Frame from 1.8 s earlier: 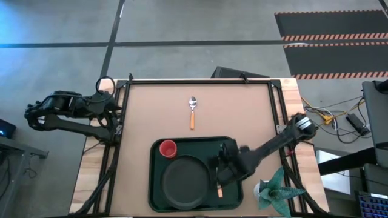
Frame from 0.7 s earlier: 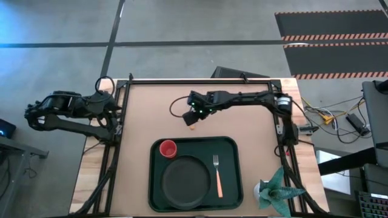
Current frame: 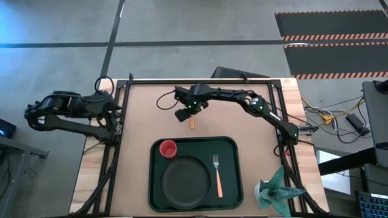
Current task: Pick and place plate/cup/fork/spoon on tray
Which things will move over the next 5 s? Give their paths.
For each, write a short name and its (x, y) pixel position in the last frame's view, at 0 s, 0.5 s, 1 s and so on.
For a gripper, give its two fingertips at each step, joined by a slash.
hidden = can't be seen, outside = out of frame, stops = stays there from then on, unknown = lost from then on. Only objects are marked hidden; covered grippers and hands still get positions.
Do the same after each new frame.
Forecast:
spoon with orange handle: (193, 113) (195, 113) (195, 113) (195, 113) (194, 113) (198, 121) (214, 141) (230, 161) (227, 180) (228, 179) (226, 175)
right gripper: (187, 111)/(197, 111) (189, 110)/(199, 110) (191, 111)/(200, 111) (191, 111)/(199, 111) (190, 112)/(197, 111) (196, 121)/(200, 119) (212, 140)/(216, 139) (228, 160)/(232, 159) (226, 179)/(229, 178) (226, 177)/(230, 177) (224, 174)/(228, 173)

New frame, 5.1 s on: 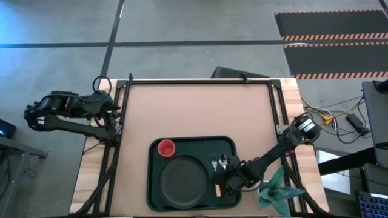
spoon with orange handle: (226, 174) (226, 173) (226, 173) (226, 173) (229, 174) (230, 174) (229, 174) (228, 174) (223, 173) (216, 168) (213, 165)
dark green tray: (193, 173) (193, 173) (193, 173) (194, 173) (198, 174) (198, 174) (197, 173) (196, 172) (191, 169) (184, 165) (181, 163)
red cup: (166, 148) (166, 148) (166, 148) (166, 148) (170, 148) (170, 148) (170, 148) (169, 146) (169, 140) (163, 137) (160, 136)
black plate: (184, 182) (184, 182) (184, 182) (184, 181) (188, 182) (189, 182) (188, 181) (186, 179) (181, 175) (174, 172) (172, 171)
fork with orange handle: (216, 176) (216, 175) (216, 175) (217, 175) (220, 176) (220, 176) (220, 176) (218, 175) (214, 174) (207, 168) (204, 166)
left gripper: (121, 108)/(123, 114) (121, 108)/(123, 114) (132, 113)/(134, 119) (143, 133)/(143, 137) (153, 145)/(151, 147) (155, 145)/(152, 147) (159, 145)/(154, 147) (160, 144)/(155, 146) (160, 139)/(155, 140) (153, 136)/(149, 138) (144, 130)/(141, 133)
right gripper: (224, 173)/(227, 173) (224, 173)/(229, 172) (222, 173)/(231, 172) (219, 160)/(226, 159) (218, 152)/(223, 149) (218, 152)/(223, 149) (218, 152)/(223, 149) (218, 152)/(223, 149) (219, 154)/(224, 151) (220, 160)/(225, 158) (214, 156)/(218, 154)

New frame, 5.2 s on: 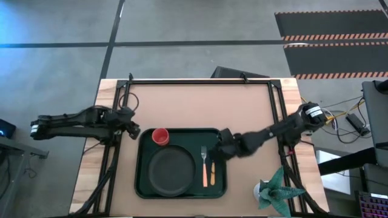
spoon with orange handle: (213, 165) (213, 165) (213, 165) (213, 165) (219, 158) (225, 149) (229, 142) (229, 142) (228, 142) (223, 142) (218, 141)
dark green tray: (181, 163) (181, 163) (181, 163) (181, 163) (187, 159) (194, 153) (198, 149) (198, 149) (197, 148) (193, 146) (188, 143)
red cup: (160, 136) (160, 136) (160, 136) (160, 136) (164, 134) (169, 130) (173, 128) (173, 128) (172, 127) (169, 123) (166, 120)
black plate: (172, 171) (172, 171) (172, 171) (172, 171) (179, 167) (186, 161) (190, 157) (190, 157) (189, 156) (184, 153) (180, 150)
fork with orange handle: (204, 166) (204, 166) (204, 166) (204, 166) (210, 160) (217, 151) (221, 145) (221, 145) (220, 145) (215, 144) (211, 143)
left gripper: (139, 126)/(138, 131) (138, 126)/(136, 131) (138, 127)/(136, 131) (138, 127)/(136, 131) (138, 127)/(136, 131) (137, 127)/(135, 132) (142, 129)/(140, 134) (153, 132)/(148, 138) (157, 133)/(150, 141) (156, 127)/(150, 134) (155, 121)/(149, 126)
right gripper: (209, 151)/(214, 150) (204, 136)/(209, 134) (205, 134)/(209, 131) (210, 134)/(213, 131) (213, 128)/(216, 124) (214, 121)/(217, 118) (212, 112)/(215, 111) (206, 105)/(209, 108) (205, 107)/(208, 109) (204, 112)/(208, 114) (203, 116)/(207, 118)

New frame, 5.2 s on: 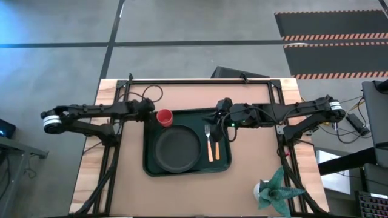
spoon with orange handle: (216, 141) (216, 141) (216, 141) (216, 141) (219, 142) (222, 143) (224, 144) (226, 145) stops
dark green tray: (187, 142) (187, 142) (187, 142) (187, 142) (189, 142) (191, 143) (194, 143) (195, 143) stops
red cup: (165, 118) (164, 118) (164, 118) (164, 118) (167, 118) (170, 118) (173, 118) (175, 118) (177, 118) stops
black plate: (178, 149) (178, 149) (178, 149) (178, 149) (180, 149) (183, 149) (185, 149) (186, 149) stops
fork with orange handle: (209, 143) (209, 143) (209, 143) (209, 143) (212, 144) (214, 145) (217, 145) (218, 146) stops
left gripper: (154, 118)/(149, 123) (149, 115)/(143, 121) (137, 123)/(132, 129) (145, 124)/(141, 130) (150, 125)/(146, 130) (155, 125)/(151, 130) (160, 125)/(155, 130) (160, 122)/(155, 127) stops
right gripper: (202, 118)/(207, 120) (202, 119)/(207, 121) (204, 119)/(207, 121) (204, 117)/(207, 120) (204, 119)/(208, 121) (204, 121)/(208, 123) (204, 123)/(208, 124) (205, 124)/(209, 126) (206, 126)/(210, 127) (203, 134)/(207, 136) (196, 145)/(201, 149)

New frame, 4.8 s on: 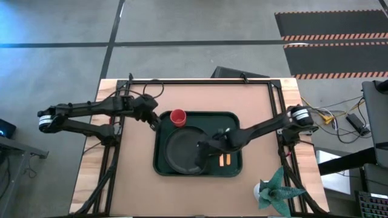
red cup: (178, 118) (178, 118) (178, 118) (178, 118) (178, 118) (178, 118) (178, 118) (178, 118) (178, 118) (173, 121) (169, 122)
left gripper: (160, 120)/(154, 125) (160, 120)/(154, 125) (160, 120)/(154, 125) (160, 120)/(154, 125) (160, 120)/(154, 125) (165, 116)/(158, 122) (173, 113)/(165, 120) (177, 114)/(169, 120) (179, 113)/(171, 120) (179, 113)/(168, 122) (177, 113)/(165, 124)
right gripper: (198, 144)/(201, 147) (197, 146)/(202, 150) (200, 146)/(205, 150) (202, 147)/(207, 151) (202, 149)/(208, 153) (199, 148)/(205, 152) (196, 148)/(201, 152) (196, 151)/(201, 153) stops

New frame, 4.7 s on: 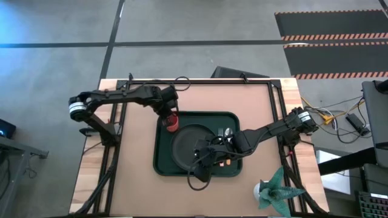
left gripper: (178, 113)/(166, 123) (176, 112)/(164, 124) (175, 112)/(163, 123) (164, 109)/(157, 117) (158, 108)/(154, 114) (153, 107)/(152, 113) (148, 106)/(150, 111) (147, 106)/(149, 111) stops
right gripper: (195, 151)/(199, 153) (195, 151)/(199, 153) (195, 151)/(199, 153) (200, 150)/(205, 153) (201, 151)/(205, 154) (199, 153)/(204, 157) (198, 155)/(202, 159) (191, 157)/(195, 160) (182, 158)/(187, 162) (176, 157)/(181, 162) (186, 151)/(191, 154)

